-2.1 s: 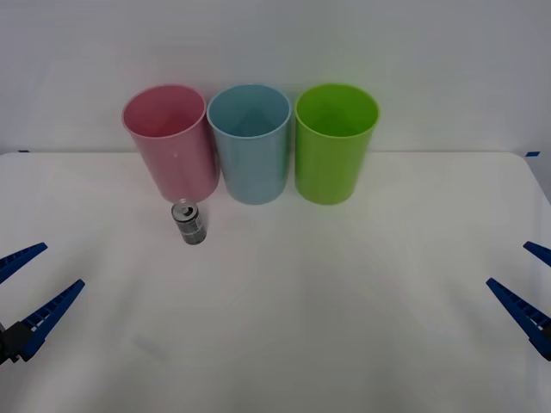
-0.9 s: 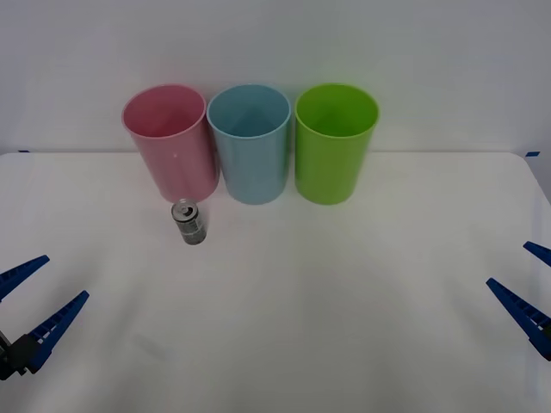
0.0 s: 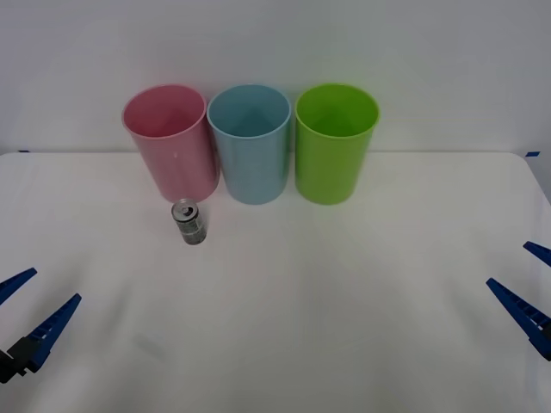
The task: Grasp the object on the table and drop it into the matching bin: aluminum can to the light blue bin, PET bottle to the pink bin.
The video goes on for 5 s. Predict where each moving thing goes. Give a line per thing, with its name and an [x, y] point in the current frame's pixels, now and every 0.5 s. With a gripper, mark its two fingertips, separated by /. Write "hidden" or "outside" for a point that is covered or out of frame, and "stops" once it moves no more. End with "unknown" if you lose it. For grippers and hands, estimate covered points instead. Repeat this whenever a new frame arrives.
robot's left gripper: [75, 294]/[33, 271] [102, 289]/[61, 265] [124, 277]/[83, 255] [146, 263]/[106, 242] [167, 251]/[126, 232] [183, 242]/[145, 223] [191, 235]/[153, 216] [200, 229]/[163, 210] [206, 224]/[169, 205] [211, 223]/[174, 202] [207, 221]/[178, 205]

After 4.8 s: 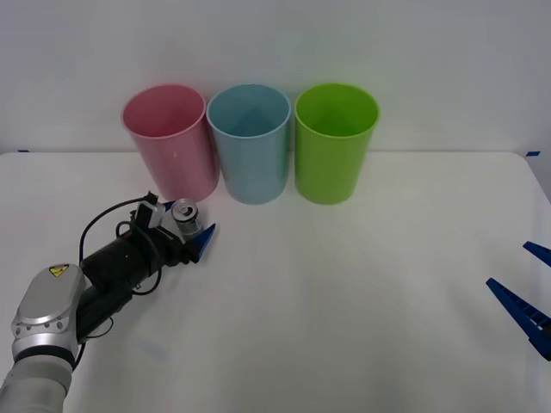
aluminum can: [189, 222] [185, 219] [180, 220] [168, 218] [156, 211] [145, 187] [135, 159] [126, 131] [124, 104] [162, 82] [197, 66]
robot's left gripper: [211, 223]/[175, 203] [198, 216]/[186, 209] [189, 214]/[186, 212] [178, 212]/[175, 210] [166, 200]/[163, 199] [156, 174]/[153, 173] [150, 148]/[147, 147] [136, 120]/[133, 119] [138, 89]/[134, 88] [176, 66]/[172, 65] [212, 56]/[208, 54]

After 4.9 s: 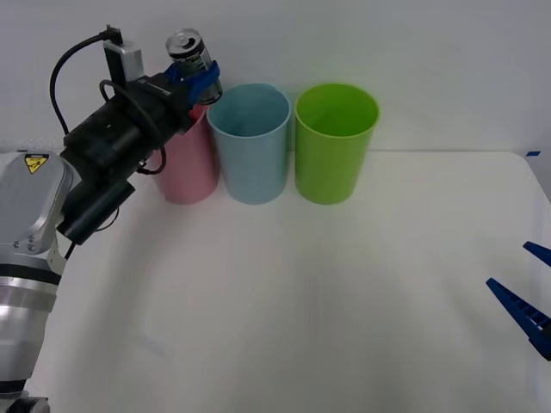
aluminum can: [194, 67] [220, 60] [239, 52] hidden hidden hidden hidden hidden hidden hidden hidden
robot's left gripper: [207, 56]/[204, 55] [232, 50]/[229, 49] [250, 43]/[247, 42] [257, 42]/[254, 41] [271, 46]/[241, 34] [278, 49]/[233, 33] [262, 56]/[220, 43] [225, 77]/[184, 65] [181, 112]/[142, 96] [140, 156]/[104, 132] [88, 197]/[54, 166]

